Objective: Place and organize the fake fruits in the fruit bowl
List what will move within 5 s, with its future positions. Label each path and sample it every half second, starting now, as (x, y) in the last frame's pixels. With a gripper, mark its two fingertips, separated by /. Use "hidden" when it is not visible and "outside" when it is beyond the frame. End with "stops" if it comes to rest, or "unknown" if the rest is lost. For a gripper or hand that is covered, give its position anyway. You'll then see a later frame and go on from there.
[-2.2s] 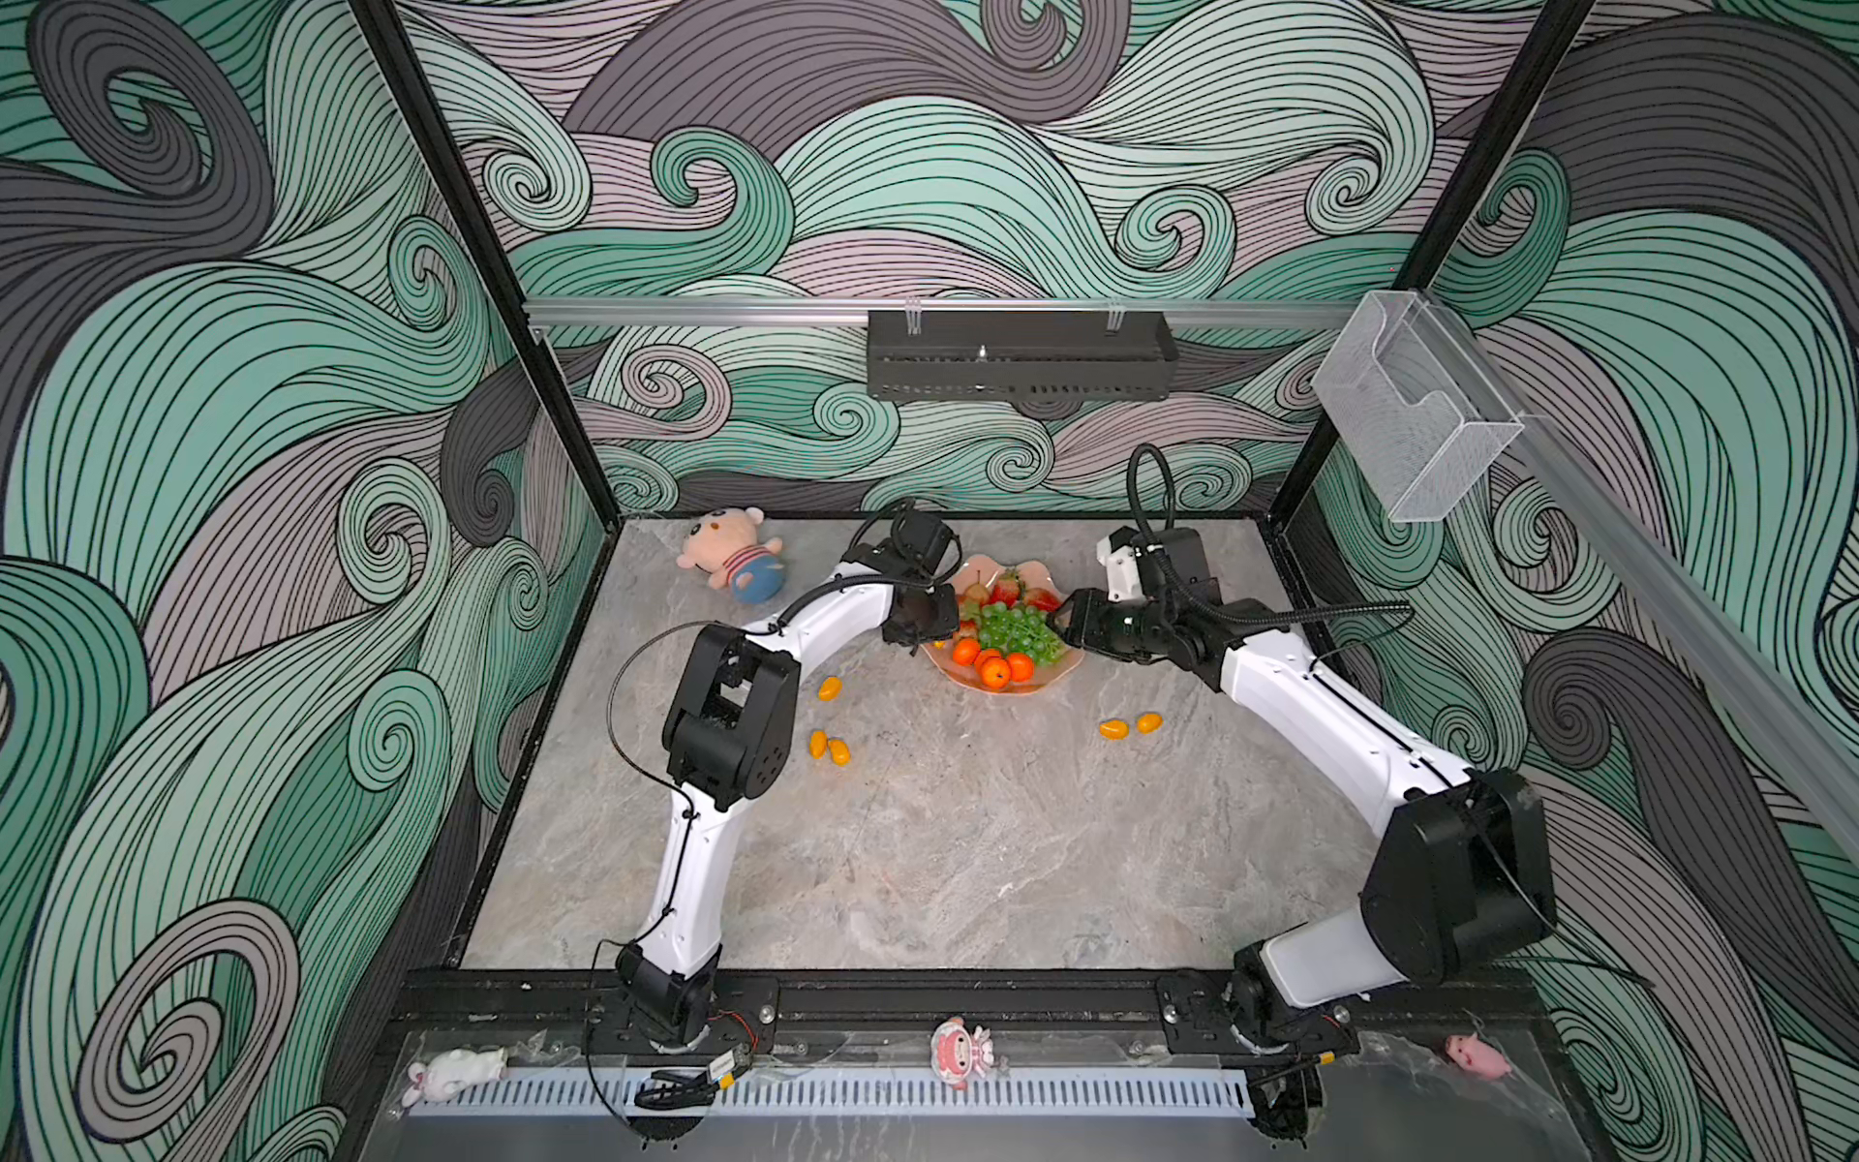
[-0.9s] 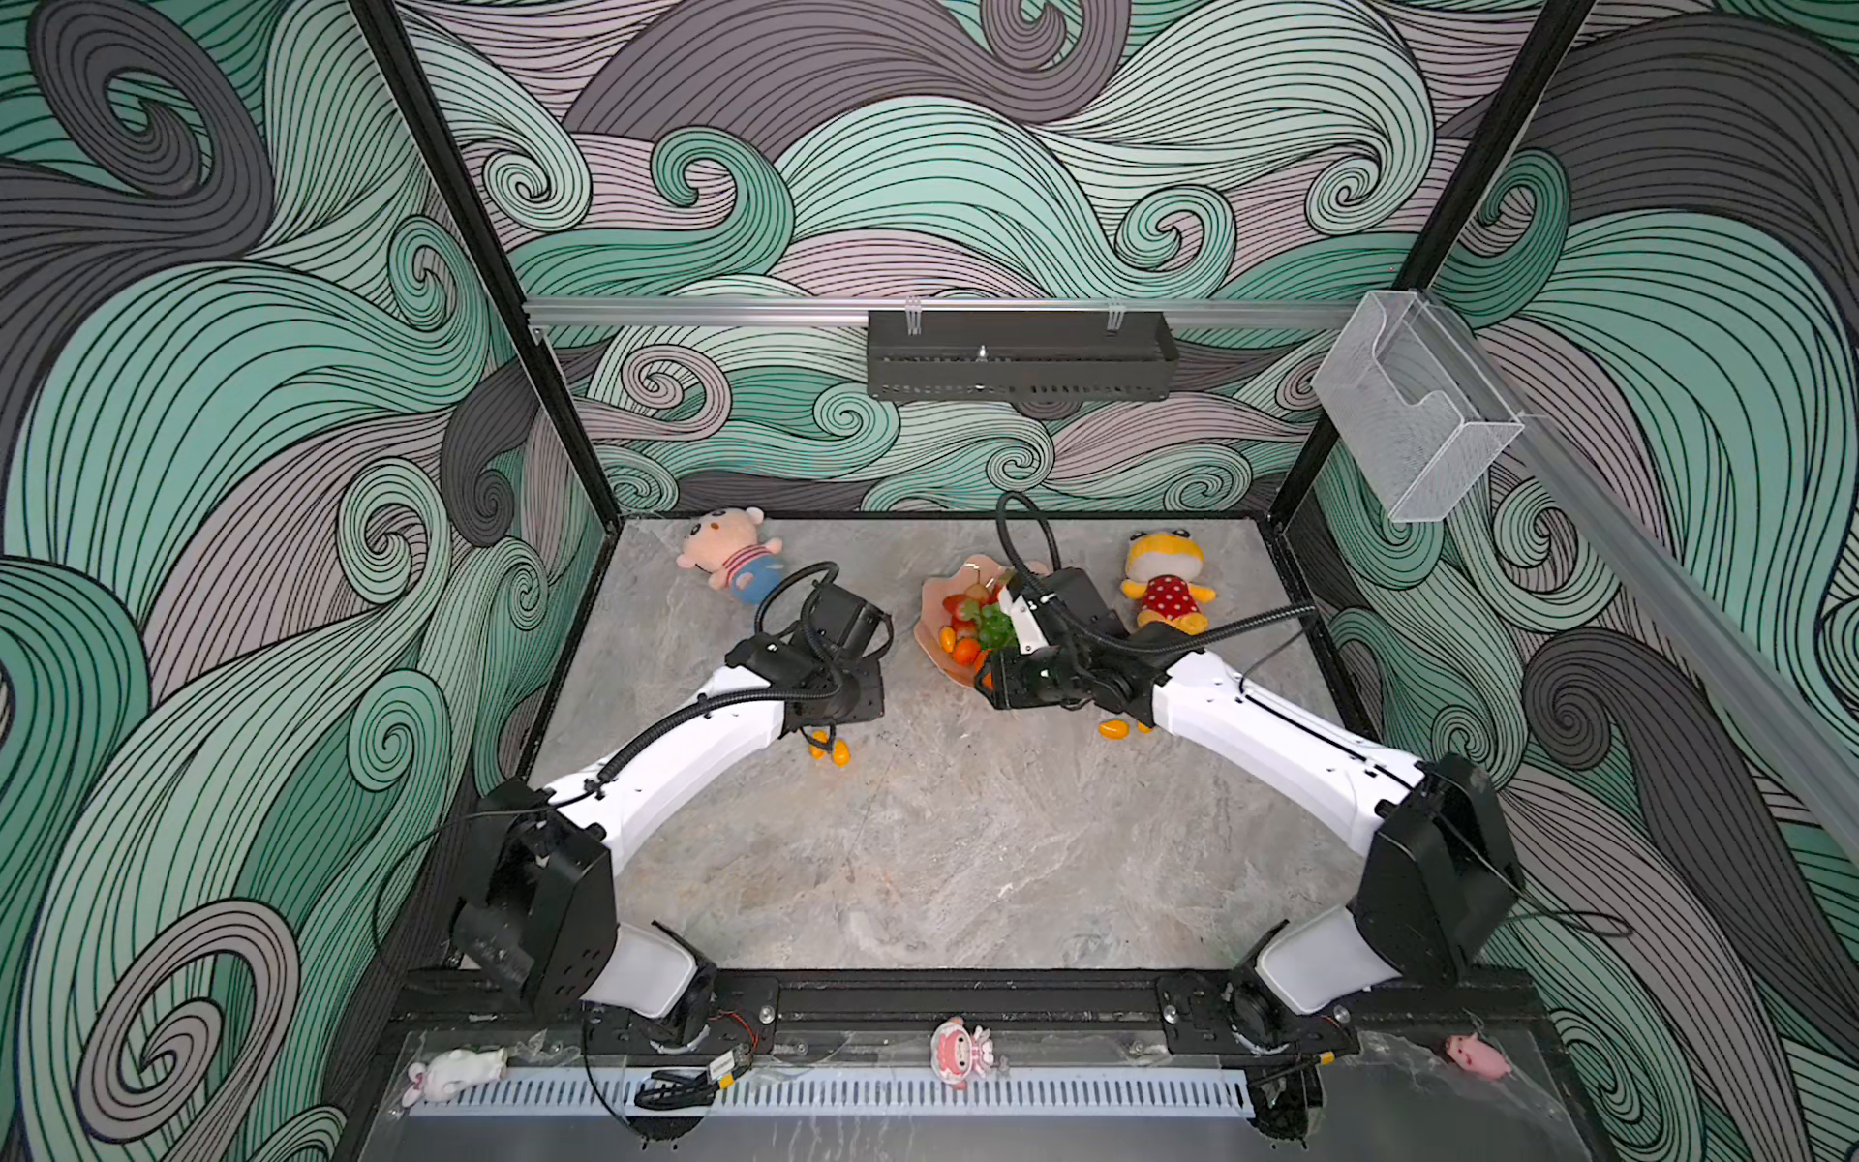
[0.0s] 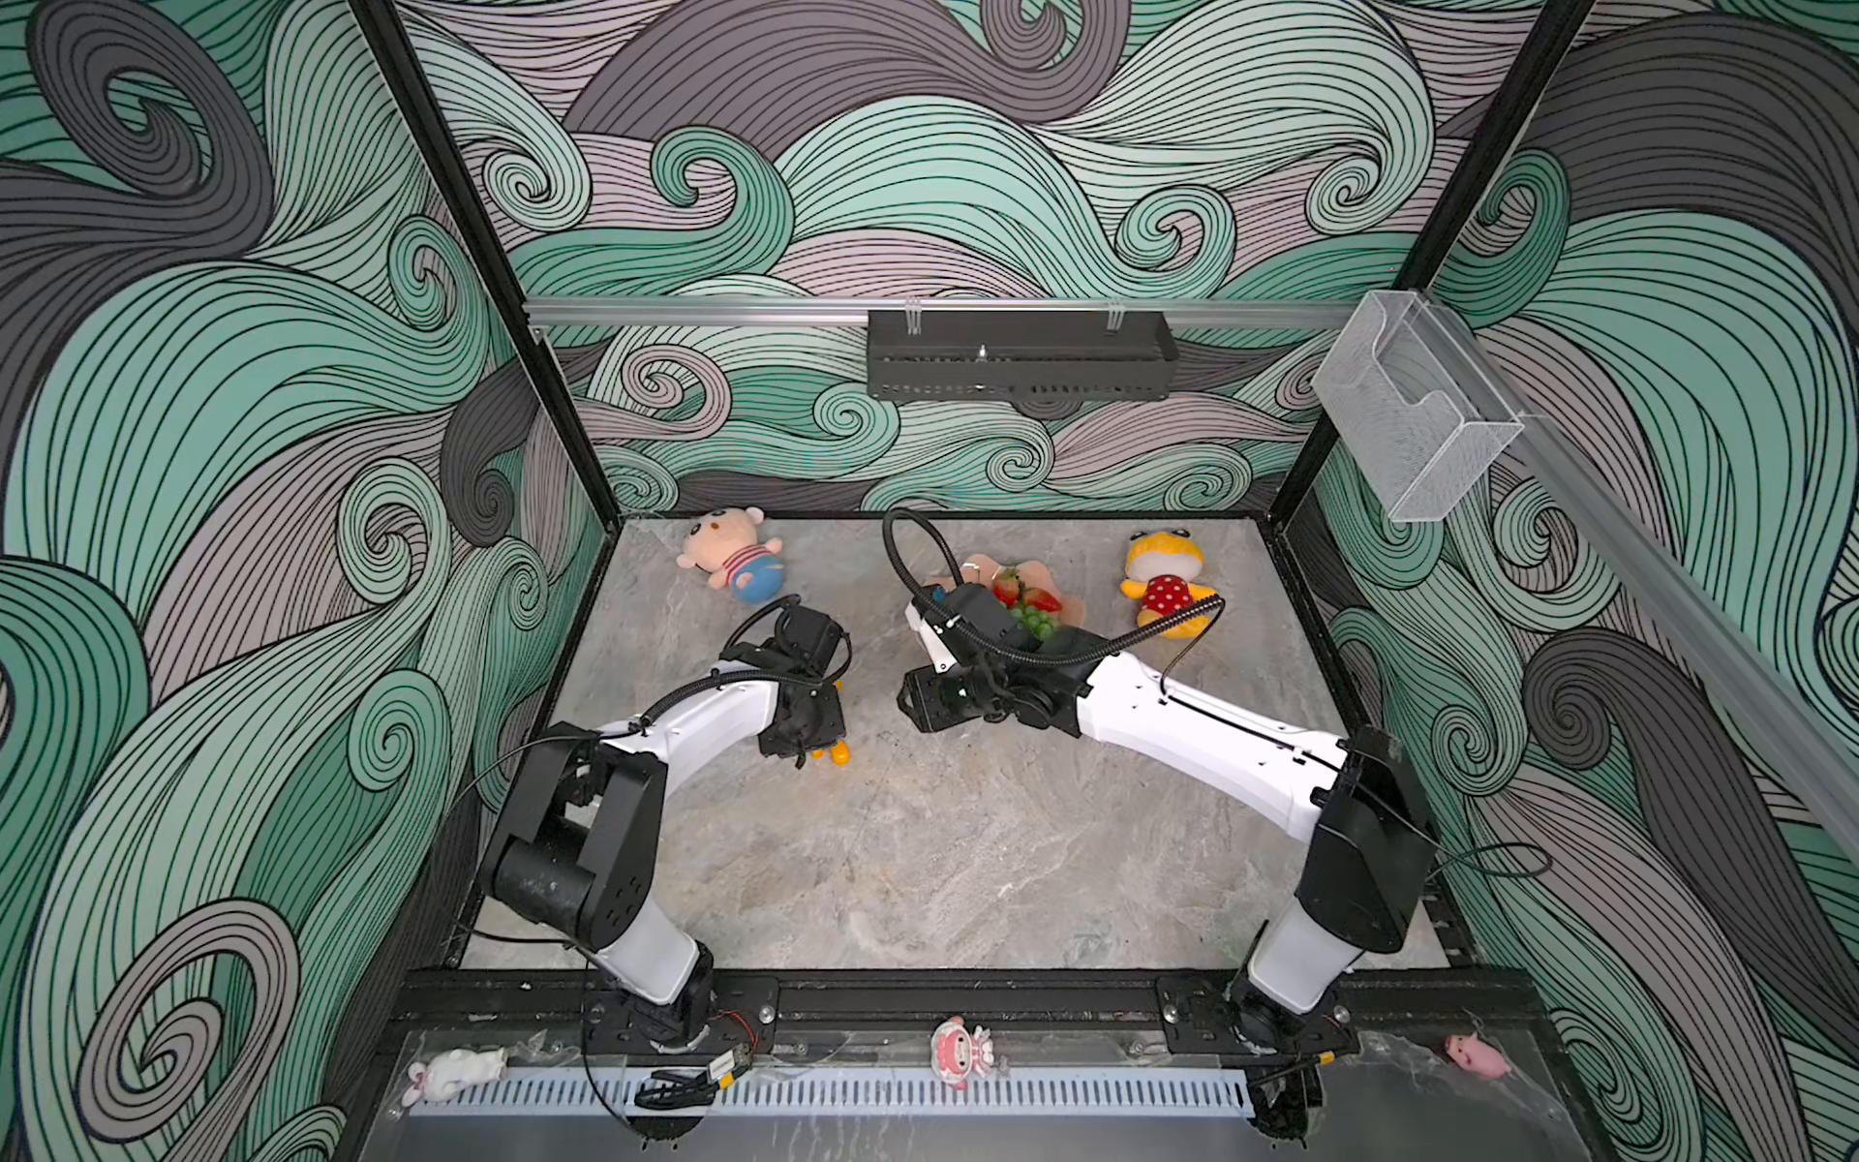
small orange kumquat: (816, 744) (816, 748) (816, 749) (816, 749) (816, 747) (842, 680) (915, 641) (939, 636) stops
robot's left gripper: (804, 742)/(826, 737) (803, 742)/(826, 737) (804, 748)/(826, 742) (806, 750)/(827, 745) (809, 744)/(824, 740) (845, 680)/(860, 675) (912, 636)/(927, 633) (934, 628)/(949, 626) (930, 626)/(952, 624) (921, 619)/(947, 617) (851, 645)/(882, 642)
robot's right gripper: (900, 704)/(930, 694) (906, 703)/(936, 693) (907, 704)/(937, 694) (910, 706)/(940, 696) (952, 659)/(998, 654) (1017, 593)/(1083, 617) (1069, 573)/(1128, 607) (1093, 564)/(1151, 599) (1097, 563)/(1155, 598) (1095, 554)/(1149, 589) (1034, 558)/(1087, 583)

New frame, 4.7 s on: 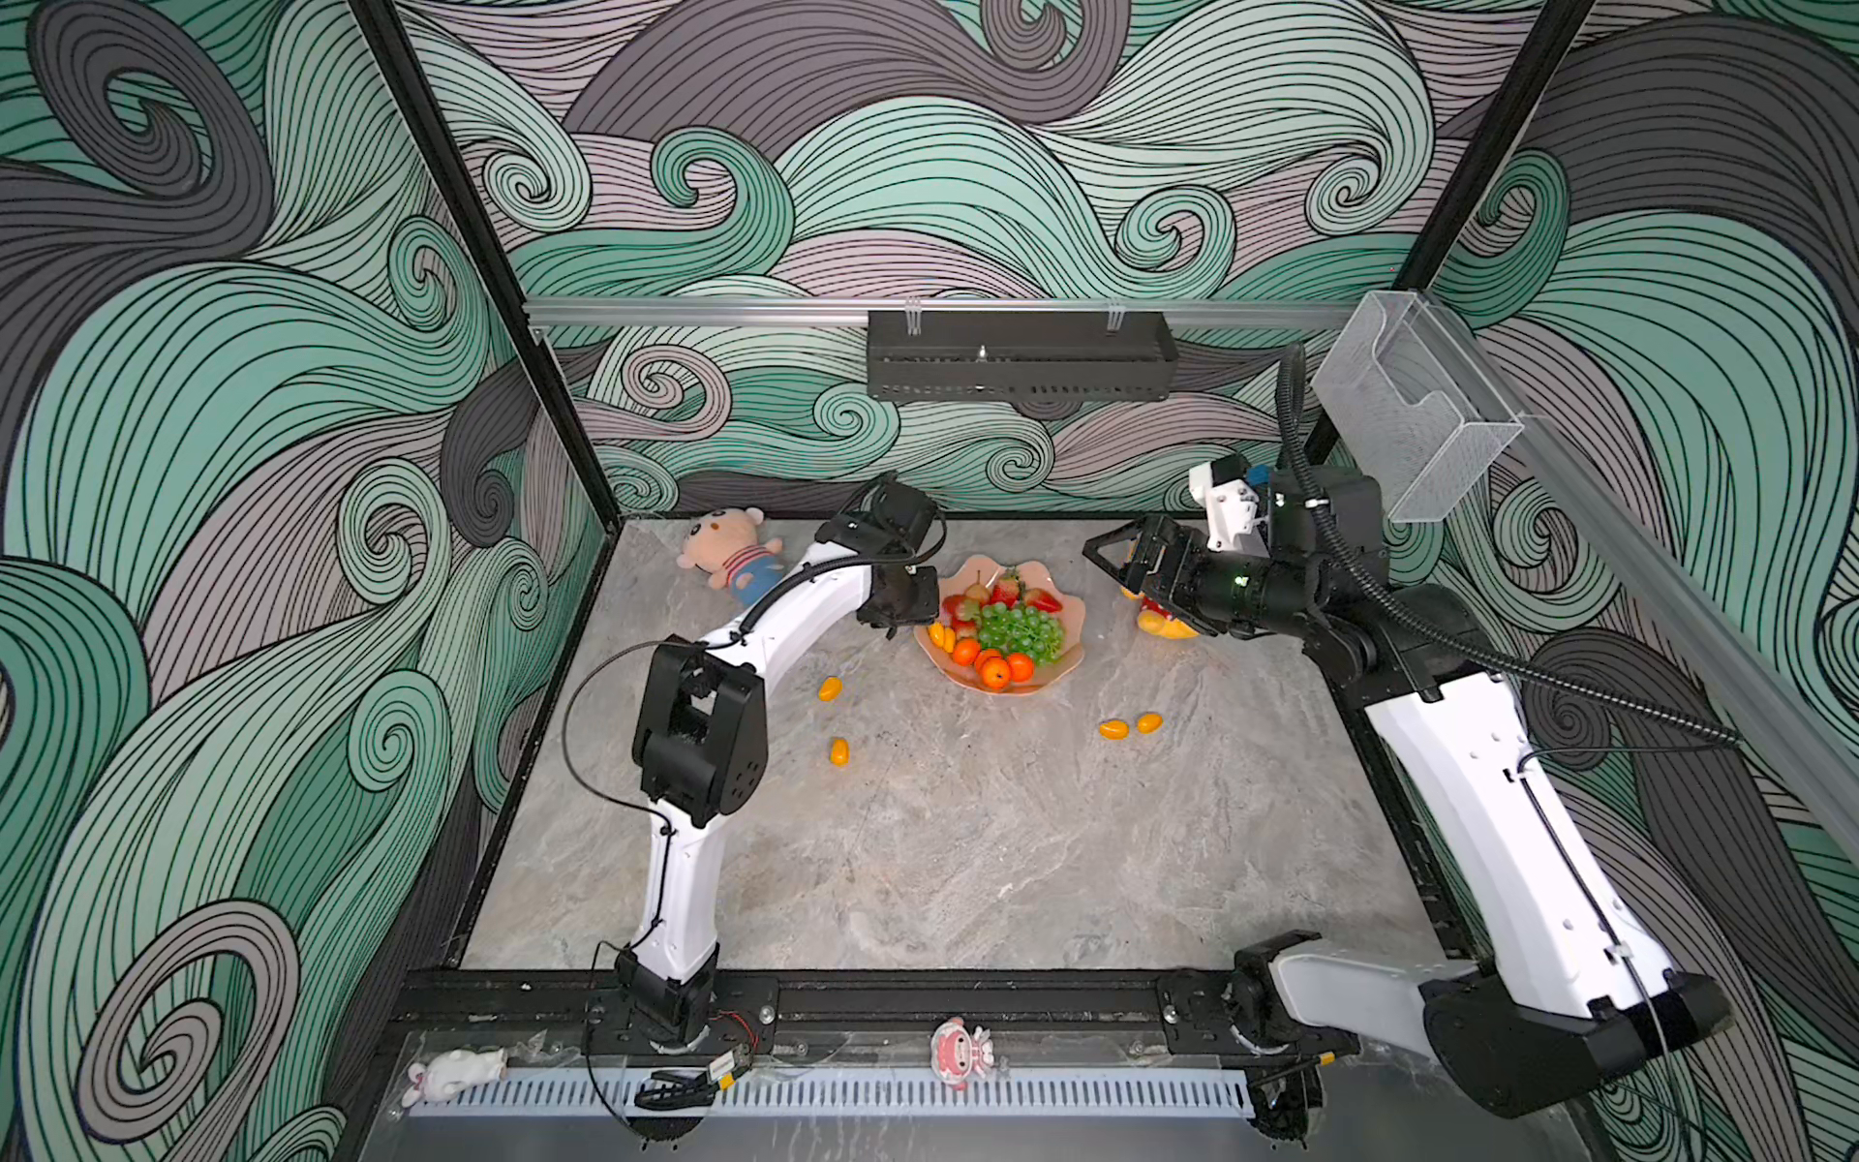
small orange kumquat: (828, 688) (828, 688) (828, 688) (828, 688) (828, 688) (828, 688) (828, 686) (842, 669) (889, 642) (939, 620) (957, 627)
robot's left gripper: (901, 616)/(929, 614) (816, 669)/(851, 663) (803, 671)/(837, 667) (811, 678)/(844, 676) (814, 688)/(841, 687) (819, 693)/(840, 692) (822, 692)/(841, 691) (834, 672)/(853, 671) (886, 637)/(906, 638) (939, 613)/(958, 615) (948, 619)/(968, 622)
robot's right gripper: (1086, 548)/(1138, 582) (986, 576)/(1042, 592) (911, 634)/(977, 626) (919, 643)/(986, 628) (928, 649)/(995, 635) (937, 641)/(1004, 629) (970, 671)/(1038, 664) (1020, 669)/(1086, 677) (1041, 667)/(1106, 682) (1068, 654)/(1129, 676) (1073, 645)/(1130, 669)

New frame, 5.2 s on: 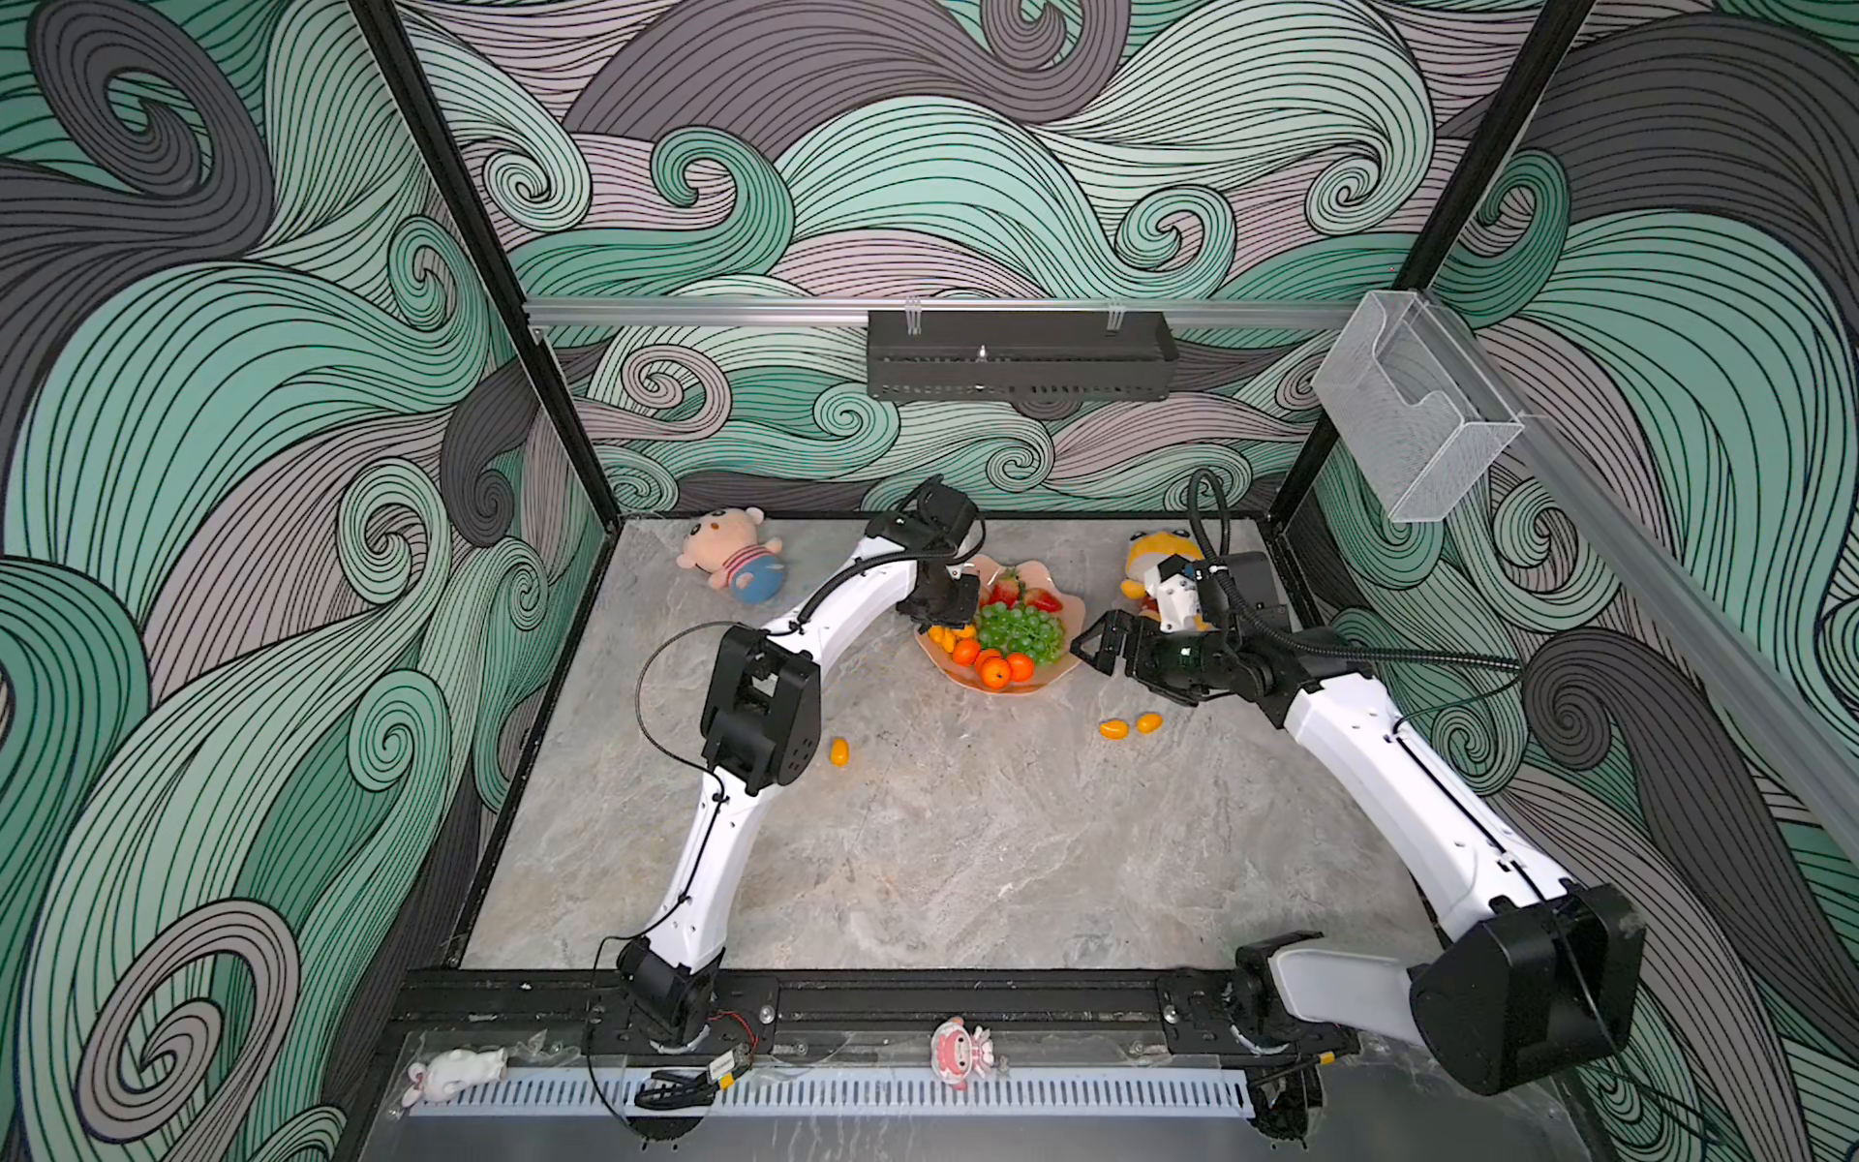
small orange kumquat: (840, 752) (840, 752) (840, 752) (840, 752) (840, 752) (840, 752) (840, 752) (840, 757) (840, 758) (837, 754) (853, 718)
robot's left gripper: (946, 618)/(967, 621) (944, 616)/(970, 619) (917, 634)/(946, 637) (837, 709)/(872, 708) (802, 742)/(838, 735) (816, 746)/(850, 739) (824, 746)/(849, 741) (826, 753)/(849, 748) (828, 755)/(850, 751) (828, 753)/(847, 750) (838, 723)/(857, 719)
robot's right gripper: (1073, 647)/(1130, 671) (1079, 651)/(1136, 676) (1061, 688)/(1125, 699) (978, 710)/(1043, 705) (892, 715)/(956, 697) (900, 704)/(963, 684) (923, 699)/(986, 681) (933, 697)/(995, 681) (938, 698)/(1000, 682) (949, 699)/(1012, 685) (990, 693)/(1052, 689)

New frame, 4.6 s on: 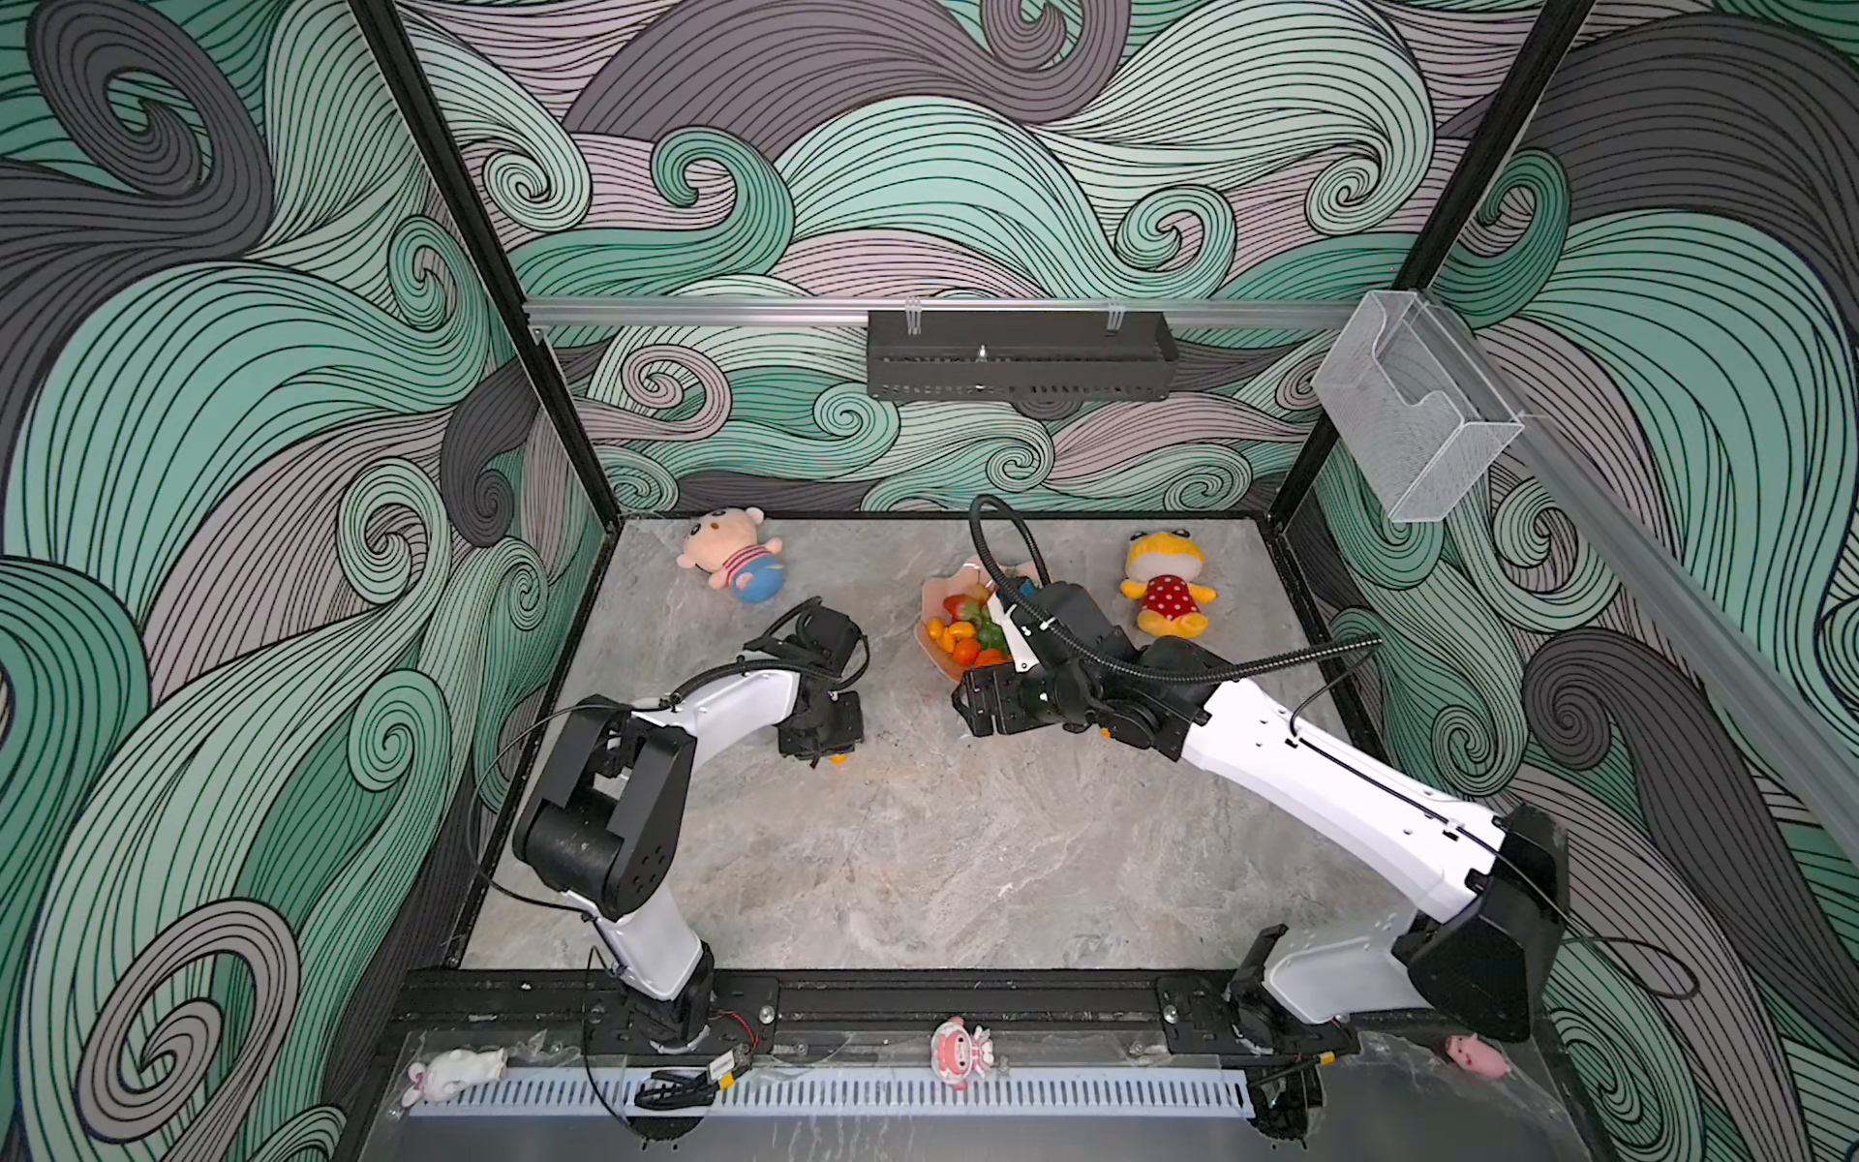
small orange kumquat: (837, 752) (857, 709) (893, 670) (932, 651) (939, 651) (944, 651) hidden (944, 648) hidden hidden (944, 648)
robot's left gripper: (827, 750)/(846, 747) (847, 709)/(866, 705) (891, 671)/(910, 668) (923, 644)/(941, 641) (934, 638)/(952, 636) (930, 636)/(955, 634) (937, 662)/(967, 664) (941, 741)/(974, 751) (969, 729)/(1009, 742) (988, 728)/(1029, 746) (989, 731)/(1030, 750)
robot's right gripper: (955, 700)/(1017, 687) (1000, 688)/(1062, 687) (1043, 663)/(1102, 673) (1042, 653)/(1097, 663) (1049, 654)/(1104, 664) (1055, 652)/(1110, 663) (1075, 694)/(1135, 709) (1122, 720)/(1175, 739) (1141, 713)/(1182, 734) (1138, 717)/(1173, 737) (1137, 714)/(1164, 730)

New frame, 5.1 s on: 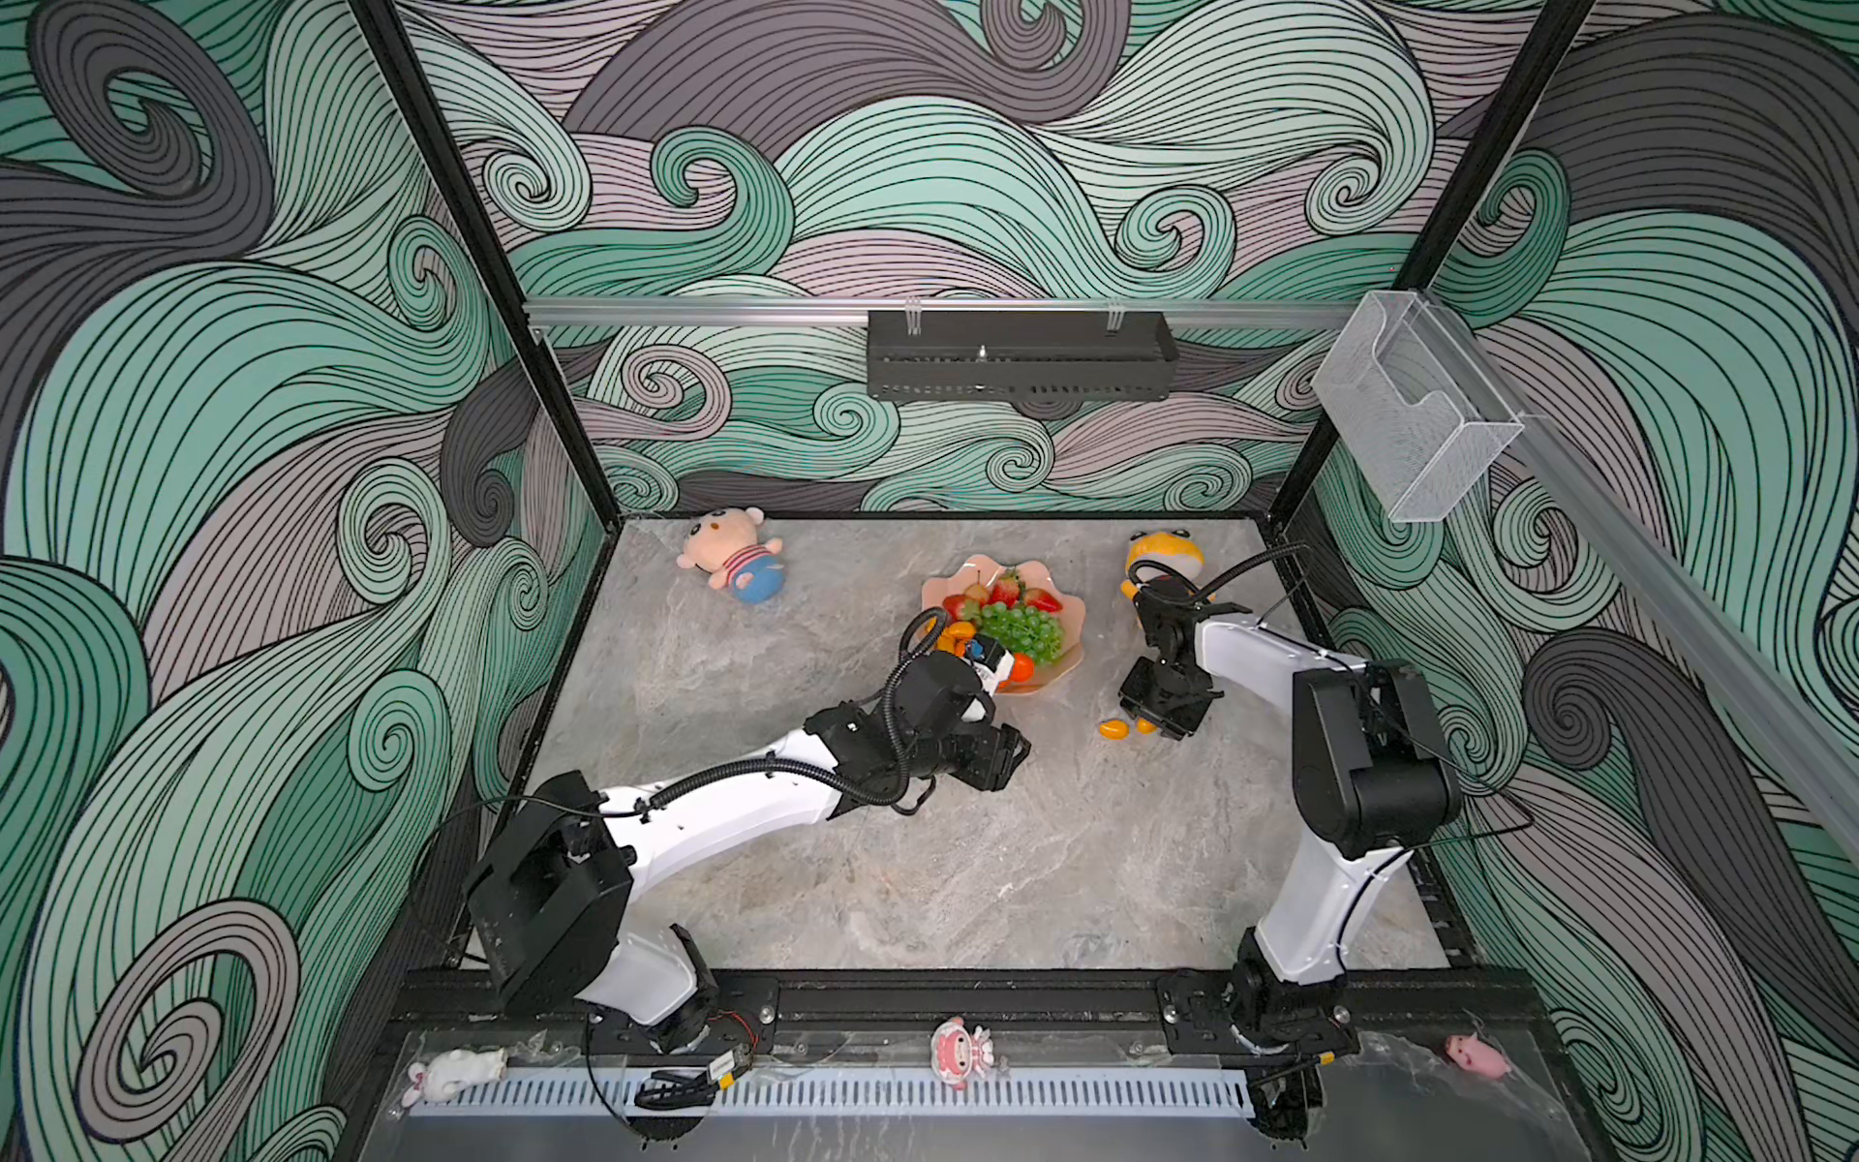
small orange kumquat: (1147, 720) (1148, 723) (1150, 723) (1153, 710) hidden hidden hidden hidden (941, 605) stops
robot's left gripper: (989, 731)/(1030, 750) (989, 731)/(1030, 750) (989, 731)/(1029, 750) (976, 724)/(1025, 741) (909, 693)/(970, 696) (854, 660)/(909, 639) (842, 656)/(891, 628) (844, 659)/(893, 630) (846, 660)/(894, 631) (873, 683)/(928, 668) (925, 735)/(989, 743)
robot's right gripper: (1136, 716)/(1162, 732) (1140, 719)/(1161, 732) (1144, 719)/(1159, 727) (1147, 703)/(1159, 711) (1092, 651)/(1105, 656) (991, 623)/(1003, 624) (945, 609)/(956, 607) (930, 597)/(944, 595) (931, 594)/(951, 592) (954, 591)/(974, 589) (1023, 658)/(1045, 657)

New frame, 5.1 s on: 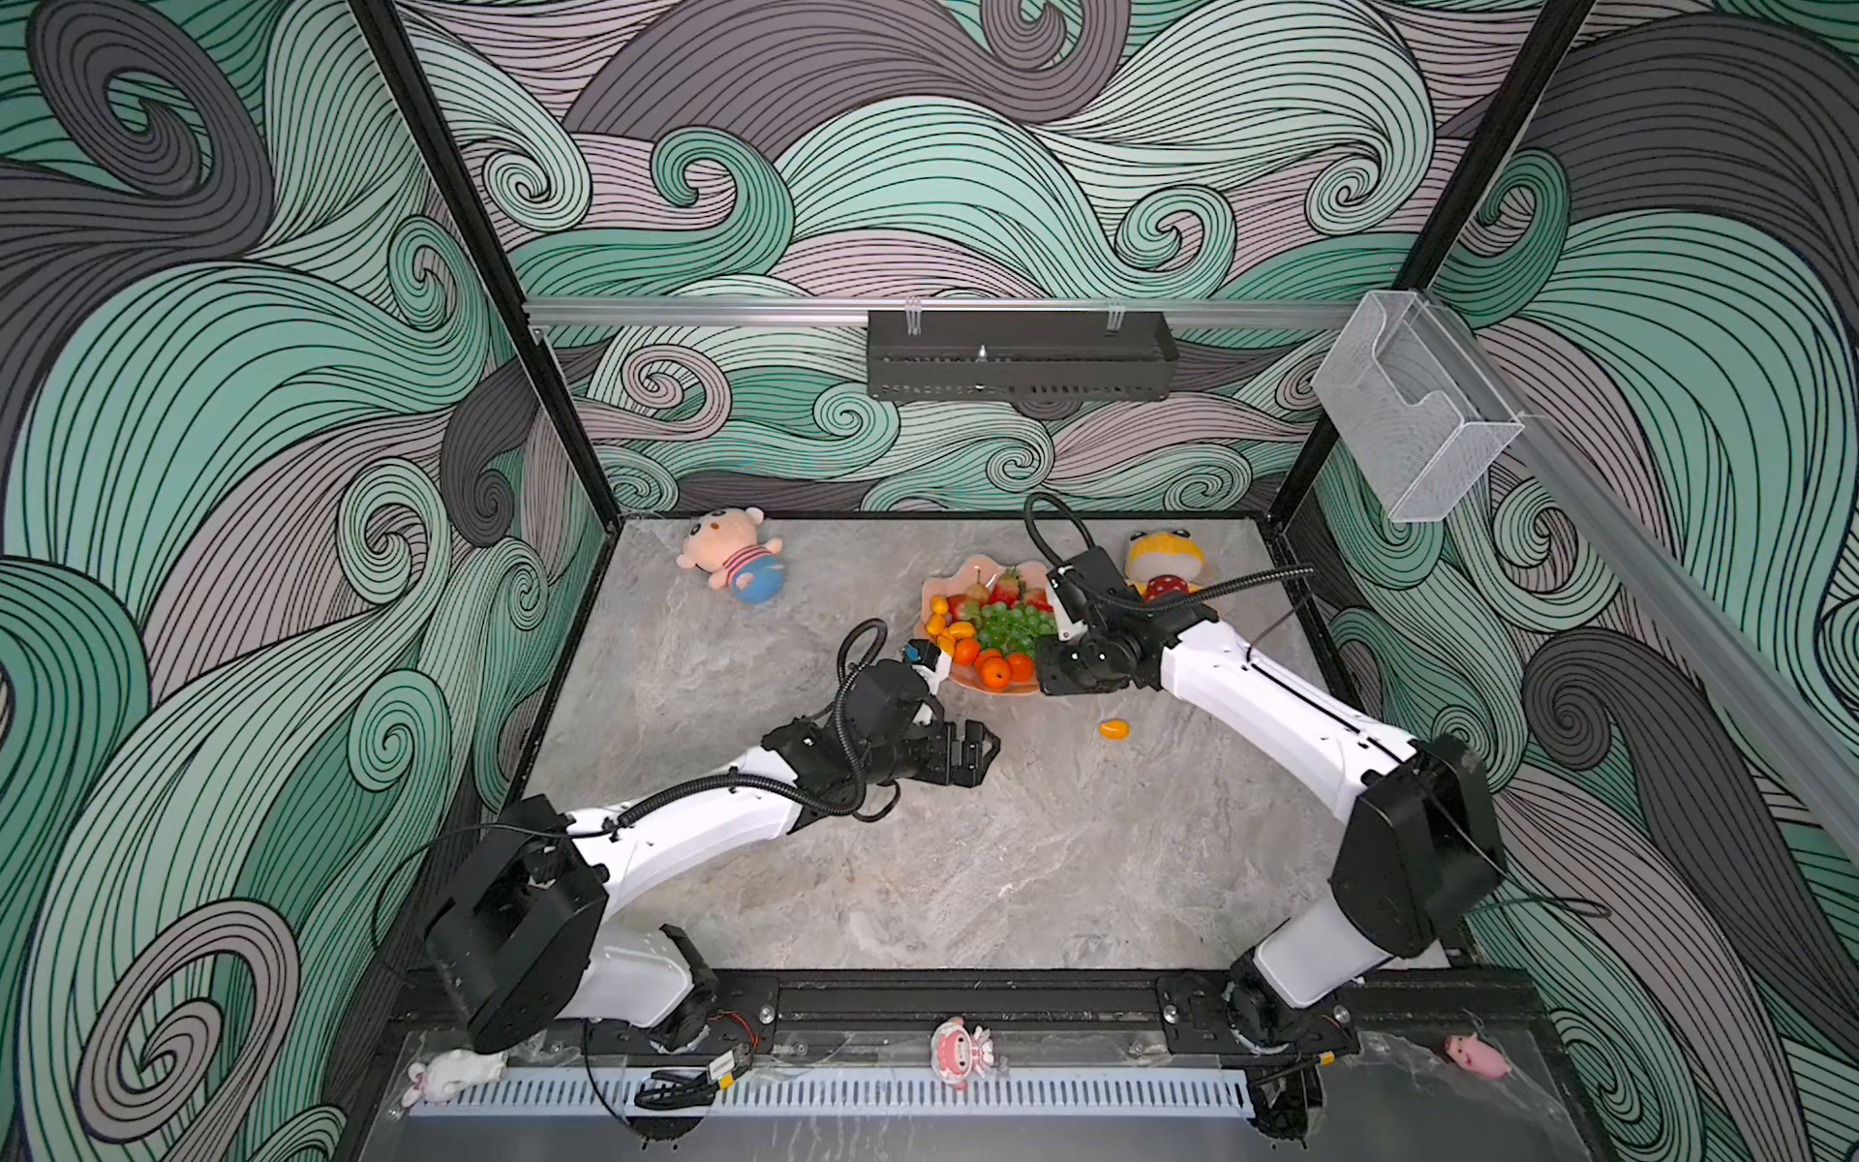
robot's left gripper: (934, 734)/(998, 745) (960, 733)/(1025, 749) (960, 732)/(1024, 749) (958, 730)/(1023, 747) (958, 730)/(1023, 747) (958, 730)/(1023, 747) (958, 730)/(1023, 748) (957, 730)/(1023, 747) (945, 721)/(1013, 736) (894, 675)/(960, 672) (868, 656)/(925, 636)
robot's right gripper: (1039, 675)/(1062, 674) (1128, 708)/(1154, 718) (1113, 708)/(1143, 721) (1105, 708)/(1140, 724) (1107, 716)/(1139, 729) (1109, 719)/(1134, 731) (1107, 726)/(1133, 738) (1108, 734)/(1129, 743) (1111, 731)/(1128, 739) (1091, 683)/(1108, 689) (1012, 644)/(1028, 646)

